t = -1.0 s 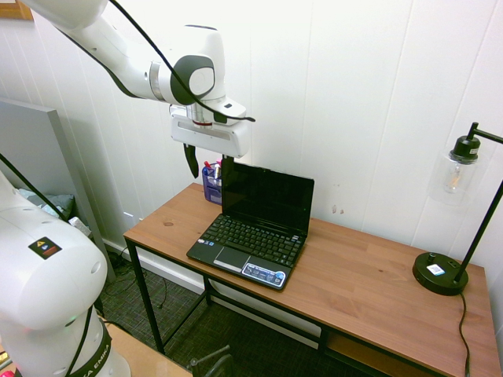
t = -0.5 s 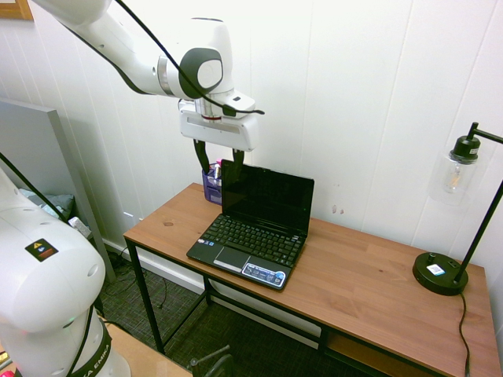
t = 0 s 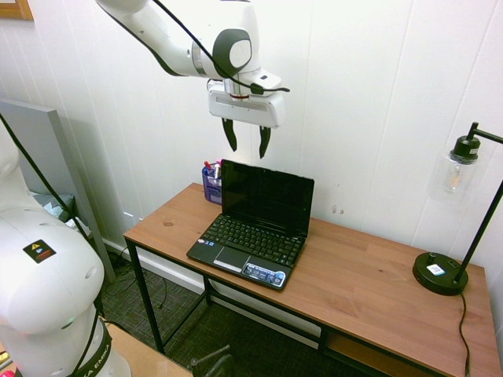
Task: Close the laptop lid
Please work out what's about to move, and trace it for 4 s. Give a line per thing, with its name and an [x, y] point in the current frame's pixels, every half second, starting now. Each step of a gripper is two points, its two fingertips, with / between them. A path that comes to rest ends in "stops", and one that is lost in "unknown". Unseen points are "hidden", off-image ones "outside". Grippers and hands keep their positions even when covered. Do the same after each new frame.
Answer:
black laptop: [255, 225] [255, 225] [255, 225] [255, 225] [255, 225] [255, 225] [254, 226] [252, 228] [248, 244]
gripper: [263, 156]/[238, 149] [278, 159]/[255, 151] [280, 172]/[259, 164] [278, 176]/[260, 168] [273, 177]/[264, 173] [266, 181]/[265, 181] [262, 183]/[262, 183] [258, 189]/[258, 189] [247, 211]/[247, 211]

